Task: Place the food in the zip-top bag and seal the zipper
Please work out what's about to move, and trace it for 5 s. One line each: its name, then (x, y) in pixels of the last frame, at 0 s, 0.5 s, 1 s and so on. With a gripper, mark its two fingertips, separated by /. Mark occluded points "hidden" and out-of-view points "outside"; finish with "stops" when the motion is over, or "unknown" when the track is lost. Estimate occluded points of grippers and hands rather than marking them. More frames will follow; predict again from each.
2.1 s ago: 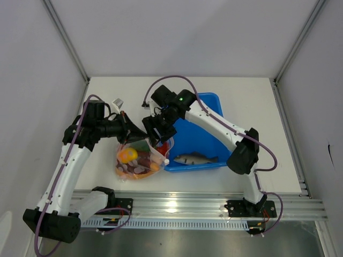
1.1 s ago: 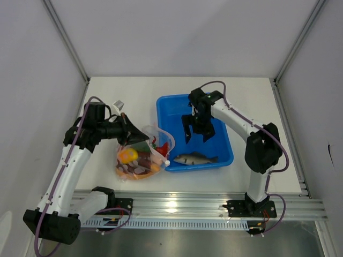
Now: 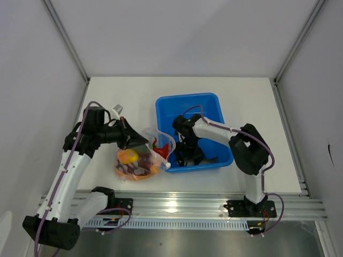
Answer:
clear zip-top bag: (143, 155) (143, 155) (143, 156) (143, 156) (143, 156) (143, 156) (142, 156) (141, 157) (137, 159) (134, 163) (130, 166)
grey toy fish: (195, 160) (195, 156) (195, 136) (195, 132) (195, 131) (194, 123) (190, 116) (177, 127) (170, 160) (161, 167) (149, 163)
blue plastic bin: (193, 132) (193, 129) (192, 124) stops
robot's left gripper: (148, 141)/(148, 141) (148, 141)/(148, 141) (148, 142)/(148, 142) (148, 142)/(148, 142) (148, 142)/(148, 142) (148, 142)/(148, 142) (148, 142)/(148, 142) (147, 143)/(147, 143) (144, 146)/(144, 146) (142, 148)/(142, 148) (139, 153)/(139, 153)
robot's right gripper: (182, 170)/(195, 166) (193, 164)/(195, 164) (193, 125)/(194, 125) (189, 132)/(204, 129) (196, 140)/(209, 136) (200, 136)/(200, 136) (192, 124)/(192, 124) (179, 143)/(179, 143) (179, 174)/(179, 174) (168, 176)/(168, 176) (153, 172)/(153, 172)

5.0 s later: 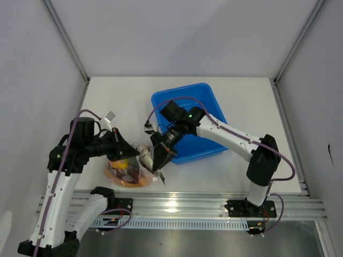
clear zip-top bag: (130, 165) (130, 169) (131, 170) (131, 171) (130, 173) (131, 173) (132, 171) (135, 171) (140, 173) stops
grey toy fish: (150, 162) (145, 167) (146, 169) (147, 166) (150, 164) (152, 162) (153, 160) (154, 159) (159, 163) stops
robot's left gripper: (139, 153)/(139, 153) (137, 156)/(137, 156) (137, 156)/(137, 156) (137, 156)/(137, 156) (137, 155)/(137, 155) (138, 154)/(138, 154) (139, 153)/(139, 153) (138, 151)/(138, 151) (139, 149)/(139, 149) (144, 158)/(146, 157) (148, 156)/(153, 153)
robot's right gripper: (154, 171)/(154, 171) (148, 175)/(148, 175) (149, 176)/(150, 176) (143, 163)/(145, 163) (146, 150)/(156, 150) (170, 158)/(177, 157) (172, 166)/(177, 166) (165, 162)/(169, 162) (164, 157)/(164, 157) (174, 154)/(186, 154) (172, 169)/(179, 169)

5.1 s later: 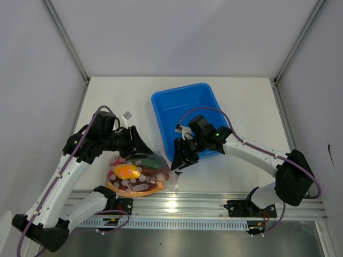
robot's left gripper: (148, 156)/(152, 153) (146, 156)/(151, 153) (145, 151)/(149, 148) (148, 142)/(155, 138) (146, 142)/(155, 138) (149, 146)/(159, 143) (154, 151)/(155, 151) (153, 150)/(153, 150) (151, 149)/(152, 149) (146, 156)/(156, 154) (164, 141)/(176, 140)
robot's right gripper: (171, 169)/(178, 169) (165, 171)/(170, 170) (163, 167)/(163, 167) (153, 154)/(153, 154) (154, 155)/(154, 155) (153, 156)/(153, 156) (151, 157)/(151, 157) (152, 158)/(153, 157) (150, 155)/(156, 152) (196, 131)/(213, 135) (207, 135)/(224, 142)

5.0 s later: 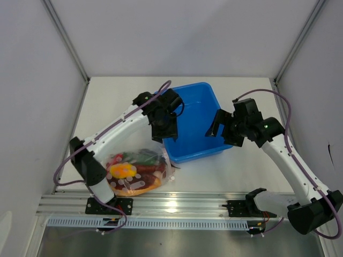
clear zip-top bag: (137, 172) (137, 172) (137, 172) (136, 172) (141, 168) (144, 167) (147, 163) (147, 162) (145, 162) (147, 159) (155, 151)
grey toy fish: (156, 160) (156, 160) (156, 160) (158, 160) (164, 158) (163, 155) (163, 152) (162, 151) (159, 150) (155, 148) (145, 143)
robot's left gripper: (163, 142)/(174, 141) (160, 146)/(171, 146) (159, 155)/(166, 156) (157, 156)/(157, 156) (152, 147)/(152, 147) (146, 147)/(146, 147) (146, 143)/(146, 143) (146, 143)/(146, 143) (145, 147)/(145, 147) (143, 148)/(143, 148) (139, 158)/(139, 158)
robot's right gripper: (207, 135)/(224, 142) (212, 136)/(229, 143) (213, 137)/(229, 144) (210, 138)/(226, 145) (187, 143)/(202, 147) (172, 151)/(184, 151) (172, 156)/(180, 154) (173, 154)/(173, 154) (167, 149)/(169, 149) (164, 145)/(164, 145) (154, 144)/(154, 144)

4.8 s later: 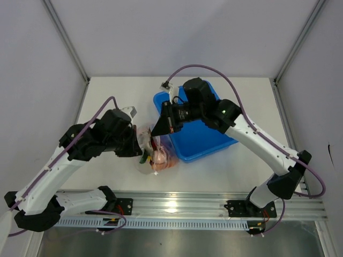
clear zip-top bag: (155, 150) (155, 154) (156, 154) (157, 153) (153, 152) (141, 157) (126, 171) (121, 179) (121, 180) (121, 180) (118, 173)
grey toy fish: (146, 141) (143, 146) (143, 146) (143, 146) (143, 145) (134, 150) (119, 162) (112, 168) (111, 169) (111, 169) (109, 165)
robot's left gripper: (141, 152)/(141, 152) (135, 147)/(135, 147) (134, 156)/(134, 156) (133, 151)/(133, 151) (134, 134)/(134, 134) (133, 147)/(133, 147) (135, 141)/(135, 141) (139, 140)/(139, 140) (128, 136)/(128, 136) (126, 136)/(126, 136) (123, 136)/(123, 136)
robot's right gripper: (152, 134)/(152, 134) (156, 144)/(156, 144) (157, 142)/(157, 142) (155, 133)/(155, 133) (151, 122)/(151, 122) (153, 132)/(153, 132) (148, 132)/(152, 130) (155, 147)/(167, 140) (170, 187)/(178, 168) (150, 190)/(155, 170) (137, 186)/(141, 168)

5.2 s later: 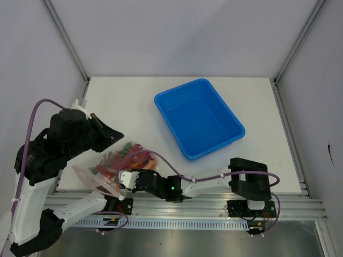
clear zip-top bag: (117, 170) (119, 160) (140, 156) (143, 160) (145, 160) (146, 160) (147, 160) (148, 158) stops
grey toy fish: (108, 163) (112, 153) (128, 150) (131, 153) (134, 154) (135, 155) (136, 155) (138, 153) (140, 153) (141, 155) (141, 156)
robot's left gripper: (123, 134)/(123, 134) (116, 128)/(117, 128) (123, 134)/(135, 136) (134, 131)/(146, 143) (139, 140)/(146, 158) (148, 146)/(150, 165) (146, 152)/(146, 153) (146, 145)/(146, 145) (156, 147)/(156, 147) (159, 148)/(159, 148) (160, 148)/(160, 148)
robot's right gripper: (135, 177)/(136, 170) (136, 166)/(137, 165) (153, 162)/(153, 160) (157, 166)/(158, 164) (159, 165)/(159, 163) (158, 165)/(159, 163) (158, 164)/(158, 162) (160, 163)/(164, 152) (166, 149)/(174, 135) (168, 147)/(169, 139) (164, 149)/(164, 144)

